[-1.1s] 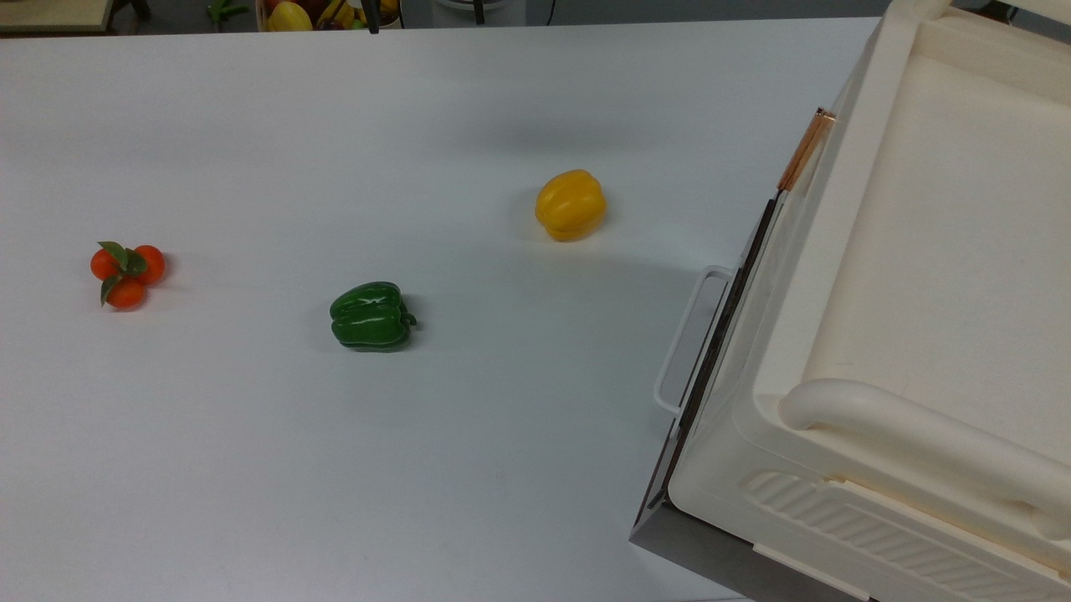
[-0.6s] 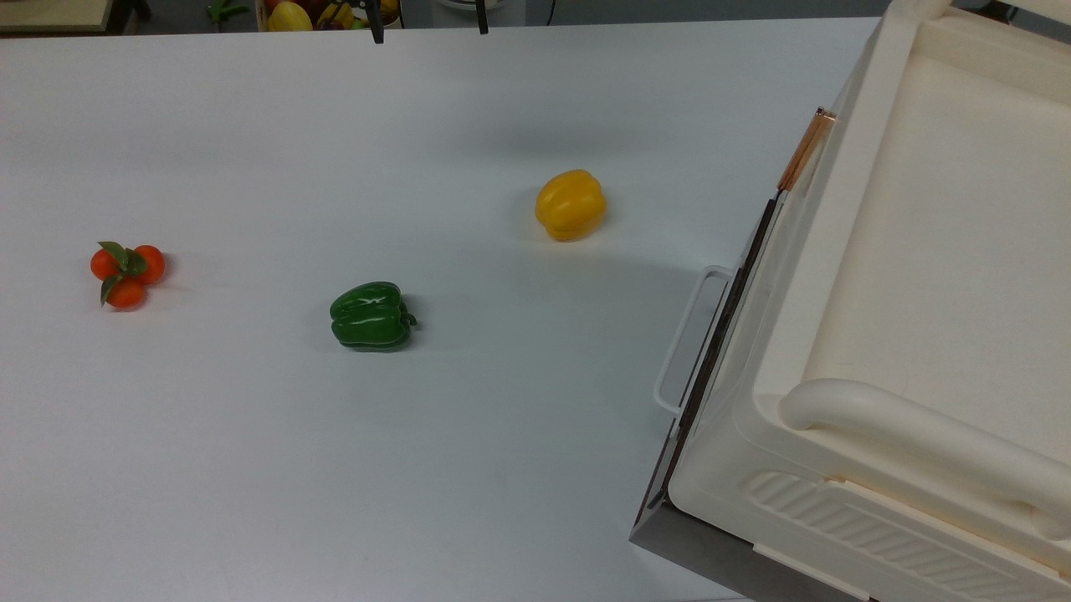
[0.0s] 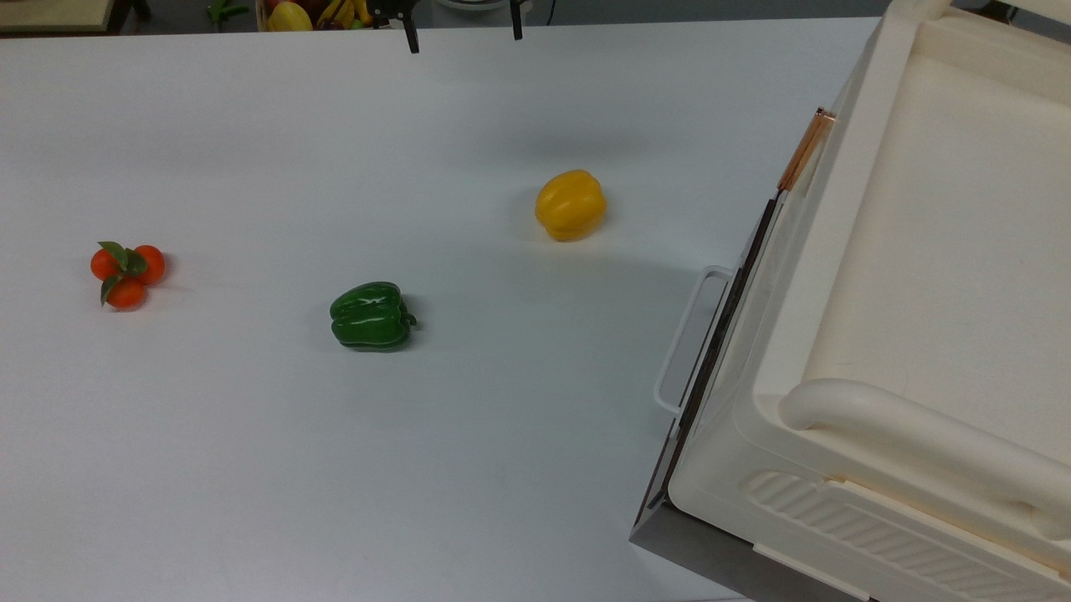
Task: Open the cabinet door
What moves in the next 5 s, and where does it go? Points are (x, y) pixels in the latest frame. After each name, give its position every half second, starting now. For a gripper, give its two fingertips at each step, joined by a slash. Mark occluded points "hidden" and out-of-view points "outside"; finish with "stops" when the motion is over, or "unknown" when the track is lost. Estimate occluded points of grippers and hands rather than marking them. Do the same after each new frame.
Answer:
cream cabinet door with copper handle: (780, 261) (780, 261) (780, 261) (780, 261) (780, 261) (780, 261) (780, 261) (780, 261) (777, 261) (741, 261) (697, 264)
gripper: (422, 50)/(516, 37) (445, 54)/(536, 31) (514, 100)/(592, 59) (608, 111)/(661, 76) (697, 133)/(739, 101) (769, 128)/(799, 103) (795, 150)/(817, 131) (806, 144)/(815, 135) (802, 143)/(811, 134) (739, 129)/(749, 120) (641, 129)/(646, 126)

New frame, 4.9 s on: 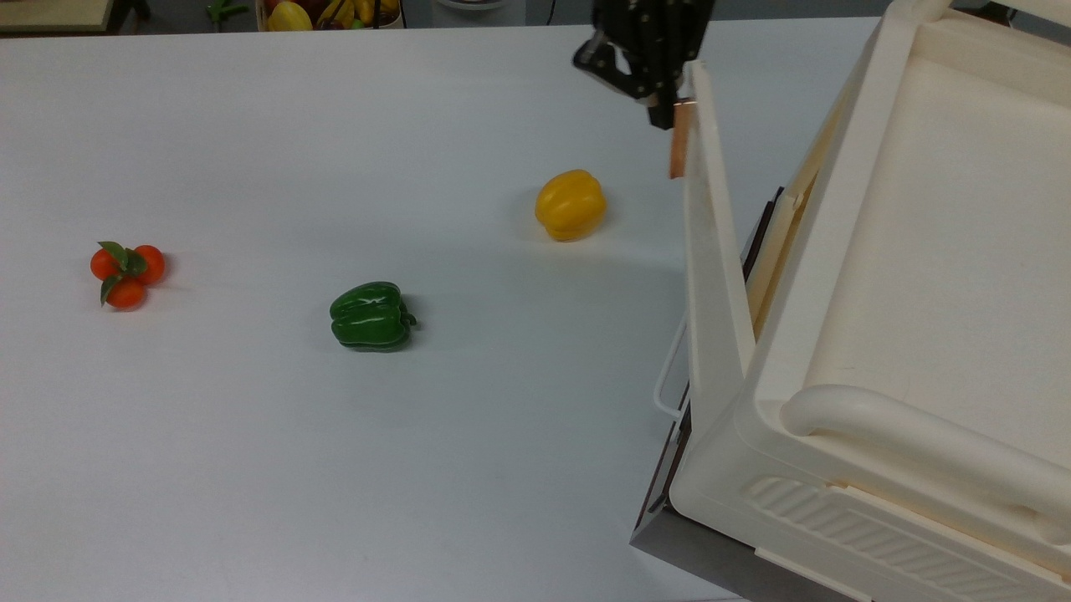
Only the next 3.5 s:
cream cabinet door with copper handle: (715, 261) (647, 273) (613, 290) (601, 297) stops
gripper: (671, 125)/(675, 122) (553, 154)/(554, 153) (481, 181)/(484, 180) (448, 218)/(451, 217) (383, 231)/(389, 230) (320, 111)/(369, 101) outside outside

